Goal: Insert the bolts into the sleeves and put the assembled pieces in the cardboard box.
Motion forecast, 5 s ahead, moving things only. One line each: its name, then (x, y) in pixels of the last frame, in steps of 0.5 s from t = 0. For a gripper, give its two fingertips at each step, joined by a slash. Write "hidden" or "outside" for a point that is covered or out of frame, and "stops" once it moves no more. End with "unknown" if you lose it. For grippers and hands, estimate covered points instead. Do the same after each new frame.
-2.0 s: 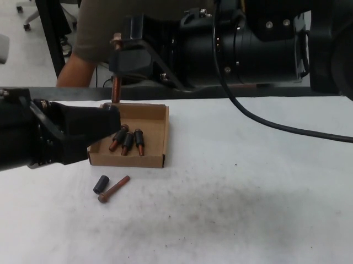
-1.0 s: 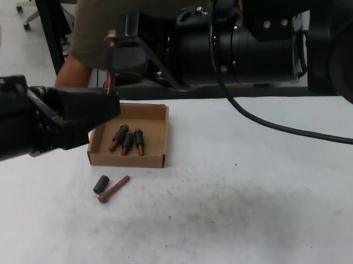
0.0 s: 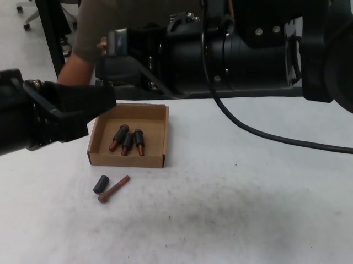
copper-colored bolt: (103, 74) (99, 97) (93, 89) (94, 90) (118, 112) (125, 123) (118, 138) (109, 135) (105, 134) stops
black sleeve: (102, 96) (100, 98) (94, 87) (95, 86) (119, 108) (126, 119) (119, 134) (110, 131) (106, 130) stops
robot's left gripper: (96, 93)/(107, 95) (96, 95)/(107, 97) (94, 86)/(105, 88) (84, 77)/(97, 80) (116, 112)/(126, 113) (125, 119)/(134, 119) (118, 130)/(135, 130) (127, 120)/(129, 120) (85, 96)/(86, 96) (20, 120)/(21, 120) outside
robot's right gripper: (103, 69)/(110, 71) (89, 76)/(118, 81) (101, 80)/(129, 83) (179, 100)/(204, 94) (259, 121)/(259, 121) (261, 122)/(262, 122) (261, 122)/(262, 122) (261, 122)/(262, 122) (262, 123)/(262, 123) (262, 123)/(262, 123) (220, 138)/(229, 128)

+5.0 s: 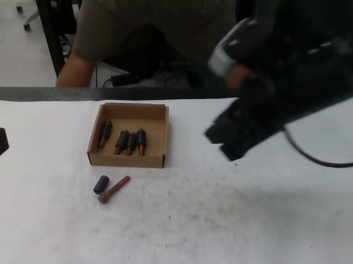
copper-colored bolt: (114, 189) (114, 189) (114, 189) hidden hidden hidden hidden hidden (106, 150) (192, 137) (216, 121)
robot's left gripper: outside outside outside outside outside outside outside outside (1, 158)/(5, 158) (55, 176)/(73, 178) (89, 165)/(103, 167)
robot's right gripper: (220, 138)/(229, 128) (140, 152)/(141, 137) (124, 200)/(117, 187) (117, 186)/(110, 174) (118, 197)/(110, 185) (116, 200)/(107, 189) (115, 197)/(111, 191) (116, 194)/(113, 189) (107, 148)/(107, 140) (193, 137)/(194, 129) (233, 108)/(235, 101)

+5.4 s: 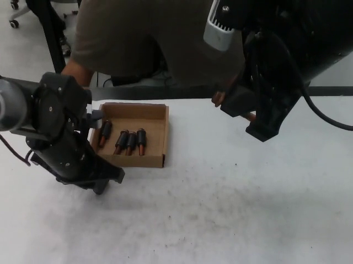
copper-colored bolt: (234, 108) (234, 108) (234, 108) (234, 108) (223, 103) (196, 89) (165, 75) (133, 59) (123, 51) (128, 49) (127, 50)
black sleeve: (101, 184) (101, 184) (101, 184) (101, 184) (108, 172) (125, 140) (130, 119) (129, 106) (125, 102) (121, 103) (122, 98)
robot's left gripper: (89, 183)/(102, 187) (91, 176)/(105, 180) (98, 181)/(111, 186) (92, 187)/(104, 192) (91, 187)/(101, 191) (121, 132)/(131, 136) (122, 131)/(132, 136) (124, 104)/(133, 107) (124, 110)/(133, 113) (118, 107)/(128, 110) (118, 102)/(128, 105)
robot's right gripper: (233, 108)/(235, 102) (232, 109)/(234, 102) (232, 109)/(234, 102) (232, 109)/(234, 102) (233, 108)/(235, 102) (204, 80)/(209, 76) (160, 59)/(166, 60) (140, 41)/(145, 44) (129, 38)/(135, 41) stops

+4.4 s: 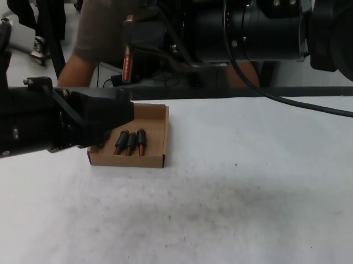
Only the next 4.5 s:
copper-colored bolt: (128, 49) (127, 50) (127, 52) (127, 56) (126, 60) (123, 73) (120, 91) (117, 109) (116, 124) (112, 136)
black sleeve: (121, 104) (121, 99) (122, 96) (122, 94) (123, 83) (122, 84) (119, 96) (117, 107) (116, 120) (113, 132)
robot's left gripper: (118, 107)/(128, 110) (118, 102)/(128, 105) (118, 97)/(128, 99) (118, 95)/(128, 98) (118, 85)/(128, 88) (116, 82)/(126, 85) (111, 77)/(122, 81) (105, 104)/(114, 104) (123, 120)/(131, 119) (110, 130)/(123, 130)
robot's right gripper: (132, 36)/(138, 40) (131, 37)/(137, 41) (129, 38)/(135, 42) (128, 43)/(135, 46) (129, 50)/(135, 53) (118, 55)/(130, 58) (111, 69)/(138, 74) (201, 111)/(220, 107) (259, 123)/(260, 123) (260, 124)/(260, 124)

